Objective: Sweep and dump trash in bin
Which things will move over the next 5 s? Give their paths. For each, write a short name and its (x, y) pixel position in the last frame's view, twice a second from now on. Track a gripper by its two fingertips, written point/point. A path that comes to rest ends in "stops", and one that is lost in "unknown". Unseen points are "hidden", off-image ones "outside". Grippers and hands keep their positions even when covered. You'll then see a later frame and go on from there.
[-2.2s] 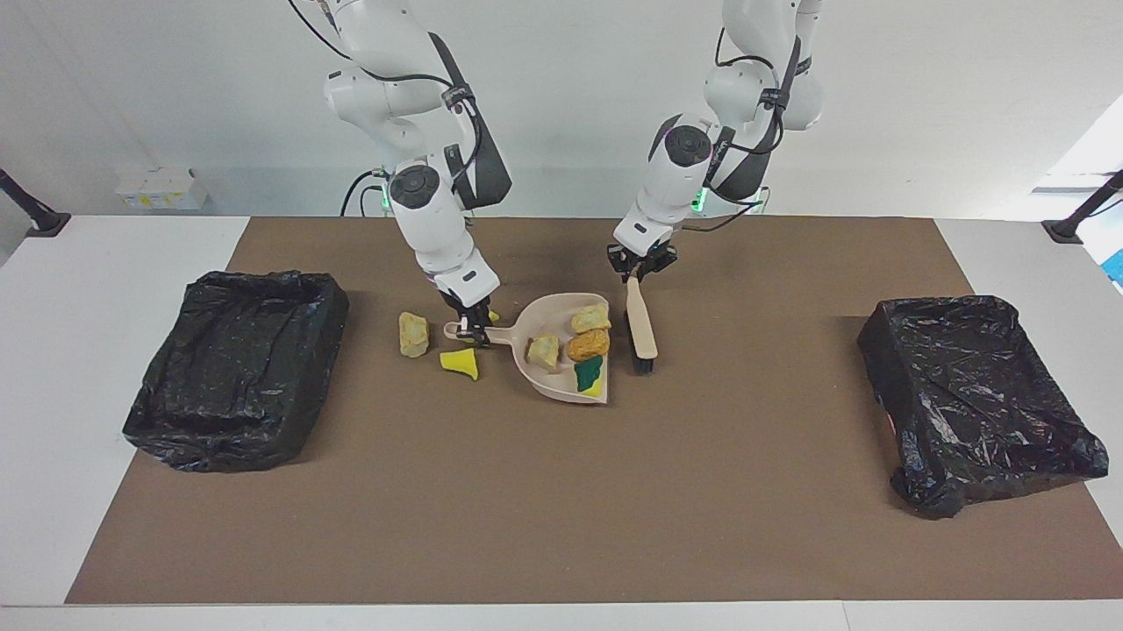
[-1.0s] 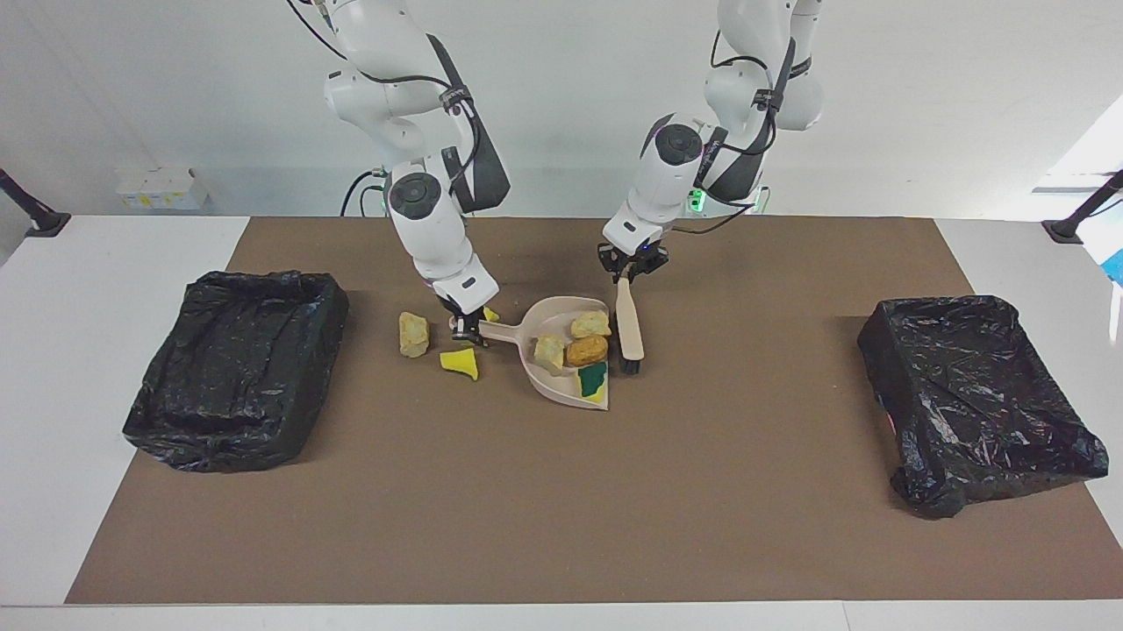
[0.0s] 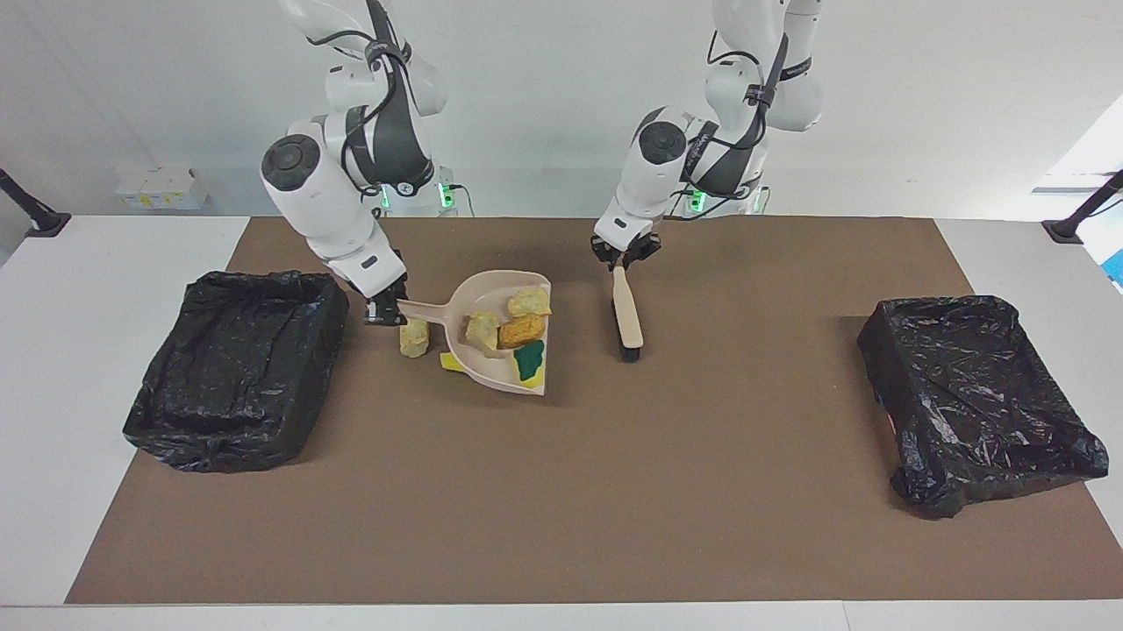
beige dustpan: (490, 330) (401, 312) (313, 303) (239, 308) (202, 313) (187, 320) (185, 315) (184, 308) (223, 308) (289, 320) (329, 362)
beige hand brush: (626, 310) (595, 273) (580, 250) stops
pale bread piece: (528, 303) (442, 285) (356, 279) (287, 288) (263, 295) (272, 297) (280, 298) (279, 298) hidden hidden (279, 298)
croissant piece: (481, 331) (390, 314) (298, 305) (223, 306) (201, 316) (232, 345) (252, 354) (258, 352) hidden hidden (258, 354)
orange-brown nugget: (521, 330) (430, 312) (338, 305) (264, 311) (243, 325) (270, 355) (281, 366) (281, 366) hidden hidden (281, 366)
green and yellow sponge piece: (530, 363) (436, 347) (340, 340) (258, 349) (225, 359) (220, 376) (226, 382) stops
robot's left gripper: (610, 269)/(621, 268) (575, 231)/(586, 231) (567, 214)/(578, 214) (568, 214)/(578, 214) (567, 216)/(578, 216) (555, 222)/(587, 220) (595, 254)/(641, 257) (687, 259)/(741, 264) (794, 218)/(854, 222) (845, 220)/(905, 223) (863, 220)/(923, 223)
robot's right gripper: (401, 322)/(404, 307) (308, 306)/(313, 290) (201, 287)/(209, 272) (127, 276)/(138, 262) (89, 268)/(102, 254) (72, 270)/(85, 255) (82, 258)/(94, 243) (71, 252)/(83, 236) (73, 226)/(87, 211) (171, 271)/(184, 255) (221, 327)/(232, 311)

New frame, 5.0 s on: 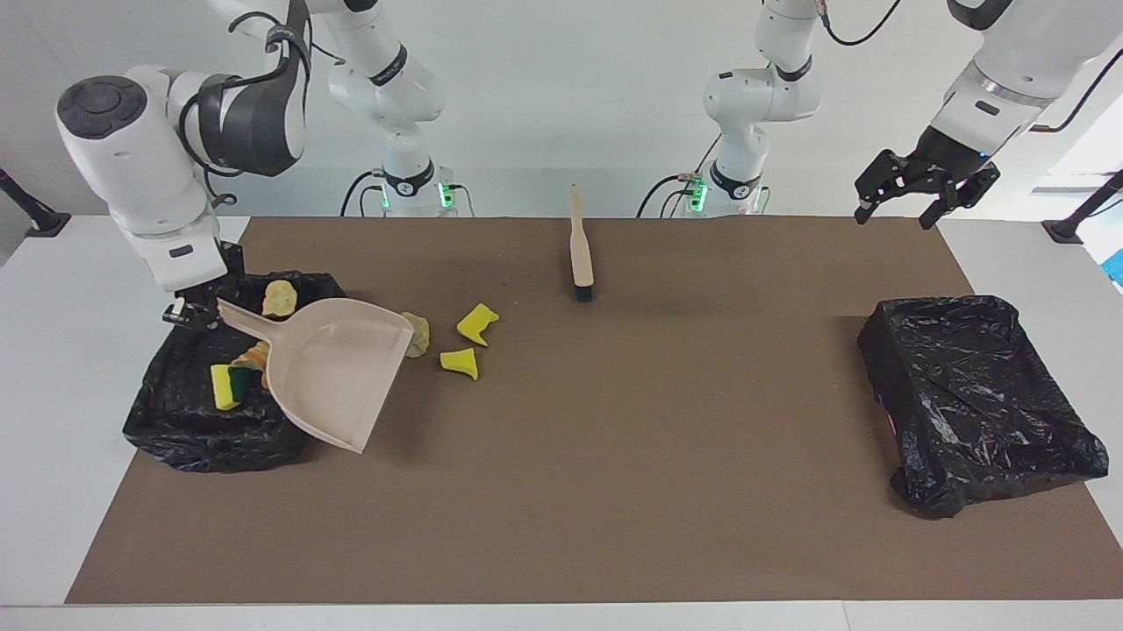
beige dustpan: (332, 365) (400, 370) (524, 398) (609, 436) (611, 448) (595, 442) (605, 435) stops
robot's left gripper: (864, 219)/(924, 223) (866, 207)/(926, 211) (868, 202)/(929, 205) (867, 202)/(927, 205) (856, 201)/(917, 205) (856, 200)/(917, 205) (858, 200)/(919, 205) (862, 200)/(923, 204) (858, 200)/(919, 205) (857, 200)/(918, 204) (740, 253)/(797, 257)
robot's right gripper: (223, 329)/(233, 313) (296, 338)/(306, 323) (454, 348)/(464, 334) (523, 384)/(534, 371) (546, 370)/(561, 362) (568, 355)/(585, 353) (581, 353)/(609, 351) (549, 344)/(599, 344) (434, 320)/(491, 326) (320, 325)/(376, 338) (354, 285)/(405, 298)

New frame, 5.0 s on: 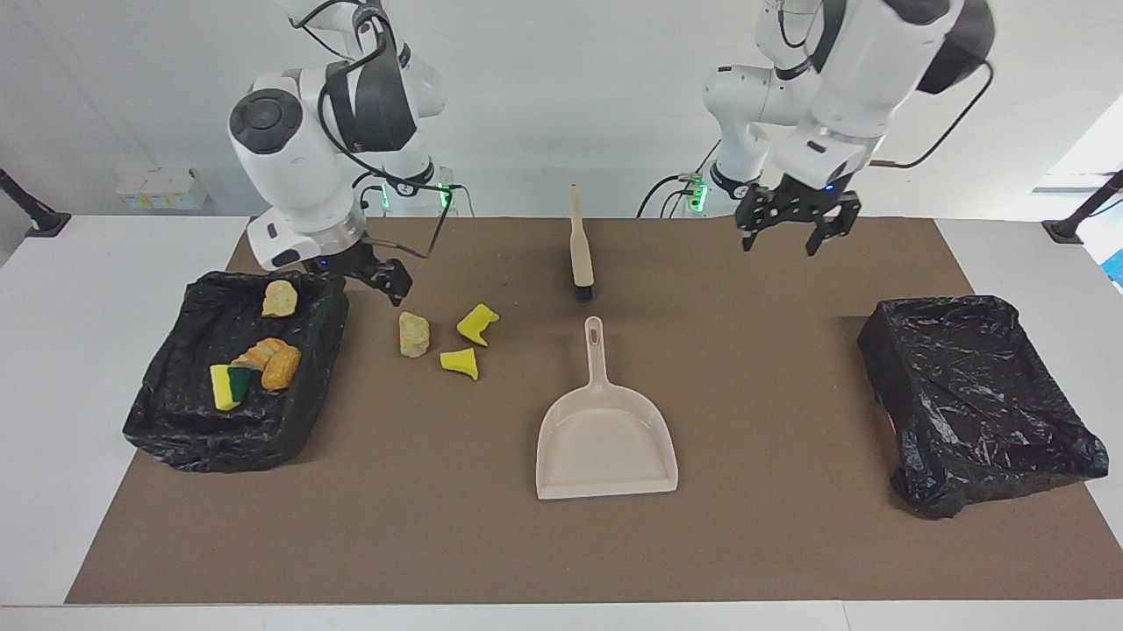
beige dustpan: (605, 435) (605, 435) (605, 435) (605, 435) (605, 435) (612, 435) (609, 422) (618, 408) (622, 380) (625, 365) (628, 353)
robot's left gripper: (757, 245)/(816, 248) (629, 323)/(681, 325) (593, 353)/(642, 353) (578, 355)/(625, 355) (580, 355)/(621, 355) (603, 360)/(619, 360) (637, 343)/(653, 348) (672, 342)/(684, 353) (695, 339)/(701, 352) (697, 332)/(702, 345) (699, 323)/(704, 336)
robot's right gripper: (343, 289)/(396, 302) (413, 266)/(462, 274) (391, 275)/(440, 281) (391, 275)/(439, 282) (425, 264)/(473, 271) (442, 253)/(488, 258) (502, 222)/(548, 220) (540, 195)/(583, 193) (555, 208)/(585, 206) (566, 212)/(583, 211) (562, 212)/(573, 211)

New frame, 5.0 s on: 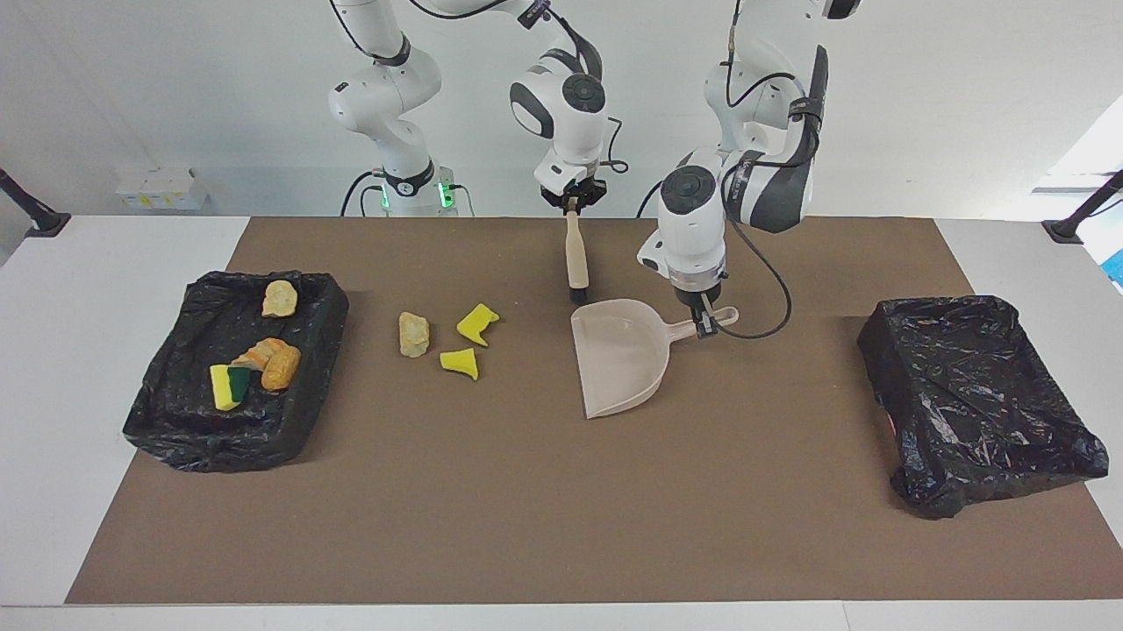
beige hand brush: (576, 252) (499, 270) (410, 308) (384, 316) (427, 314) (473, 317) (556, 317) (556, 304) (514, 310) (525, 338) (563, 325)
pale bread chunk: (412, 333) (412, 333) (412, 333) (419, 333) (450, 332) (492, 336) (577, 340) (589, 339) stops
yellow sponge piece: (477, 323) (477, 323) (477, 323) (477, 323) (484, 322) (513, 319) (596, 319) (610, 321) stops
yellow sponge piece: (460, 363) (460, 363) (460, 363) (460, 363) (465, 364) (492, 371) (544, 387) (551, 389) (552, 389) (561, 389) (640, 350)
robot's right gripper: (565, 212)/(576, 212) (505, 221)/(518, 223) (419, 260)/(432, 263) (372, 268)/(385, 268) (437, 263)/(448, 264) (487, 271)/(498, 273) (569, 273)/(580, 275) (568, 256)/(580, 257) (502, 263)/(514, 263) (494, 302)/(506, 301) (545, 279)/(557, 276)

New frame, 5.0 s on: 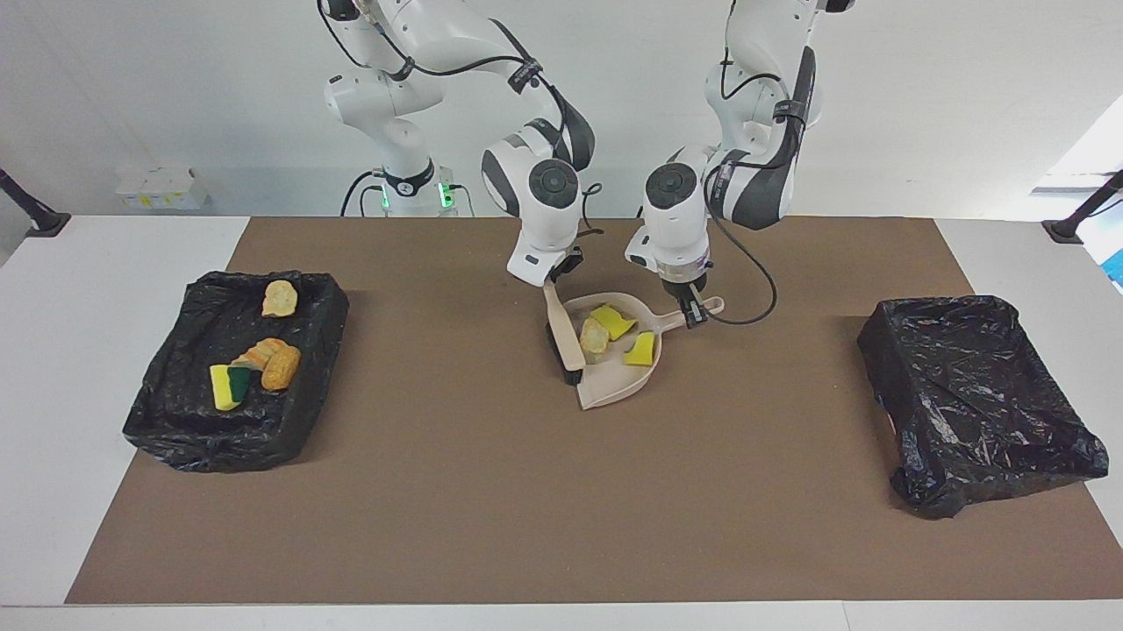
beige dustpan: (616, 344) (619, 344) (650, 340) (672, 324) (816, 289) (880, 271) (1001, 287) (1036, 304) (1061, 348) (1075, 353) (1094, 341)
beige hand brush: (563, 328) (565, 300) (528, 276) (545, 270) (586, 273) stops
pale bread chunk: (595, 335) (600, 326) (617, 324) (639, 306) (780, 271) (839, 254) (954, 269) (987, 287) (1007, 329) (954, 361) (942, 383)
yellow sponge piece: (612, 321) (619, 319) (645, 316) (669, 301) (811, 264) (870, 249) (985, 263) (1018, 278) (1042, 314) (1018, 324) (1000, 338)
yellow sponge piece: (640, 351) (639, 340) (664, 340) (690, 324) (838, 285) (902, 270) (1019, 285) (1055, 301) (1080, 339) (1058, 350) (1029, 373)
robot's left gripper: (687, 314)/(692, 326) (689, 315)/(694, 328) (724, 315)/(729, 328) (818, 276)/(825, 289) (914, 254)/(925, 268) (1032, 229)/(1048, 242) (1097, 248)/(1114, 261) outside outside outside outside
robot's right gripper: (542, 282)/(553, 279) (545, 256)/(557, 253) (510, 225)/(522, 223) (567, 220)/(579, 219) (576, 233)/(589, 233) (554, 230)/(598, 231) (484, 236)/(537, 231) (370, 263)/(430, 257) (293, 270)/(356, 268) (261, 253)/(324, 253) (263, 249)/(324, 250)

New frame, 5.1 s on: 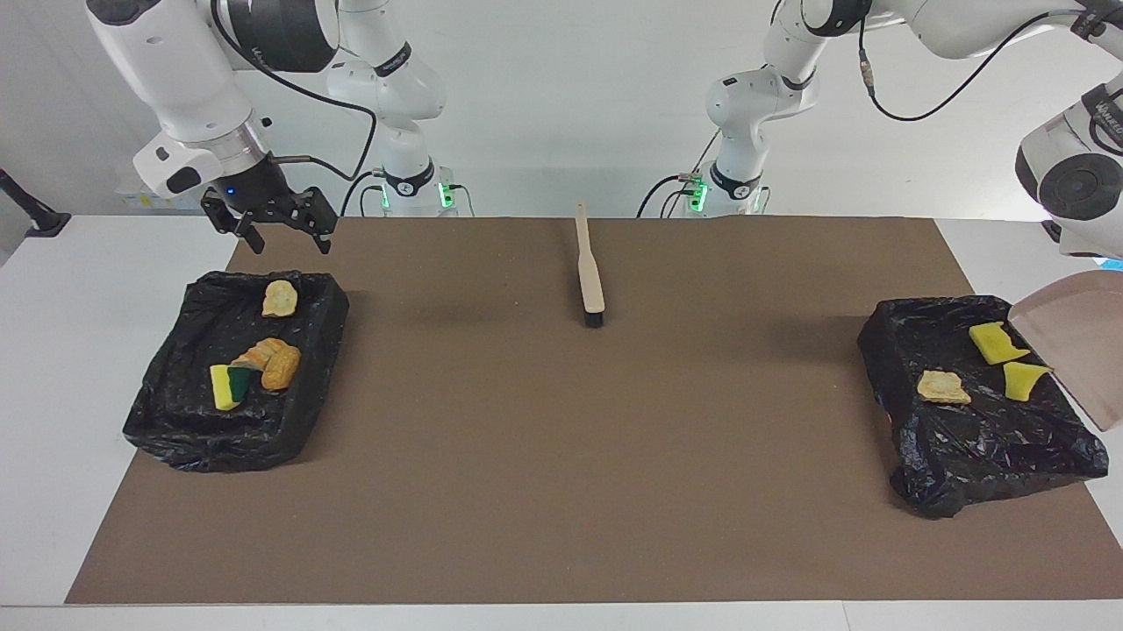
beige dustpan: (1098, 338) (1059, 346) (960, 369) (856, 398) (767, 432) (699, 458) (656, 462) (631, 464) (625, 467) stops
robot's left gripper: outside outside (1035, 300)/(1053, 314) (900, 324)/(918, 336) (764, 353)/(783, 360) (682, 373)/(700, 375) (637, 375)/(654, 376) (618, 380)/(635, 381) (615, 381)/(640, 382) (622, 383)/(673, 384) (710, 378)/(769, 379)
robot's right gripper: (264, 249)/(325, 250) (264, 248)/(326, 249) (265, 249)/(327, 249) (253, 247)/(315, 249) (234, 227)/(297, 231) stops

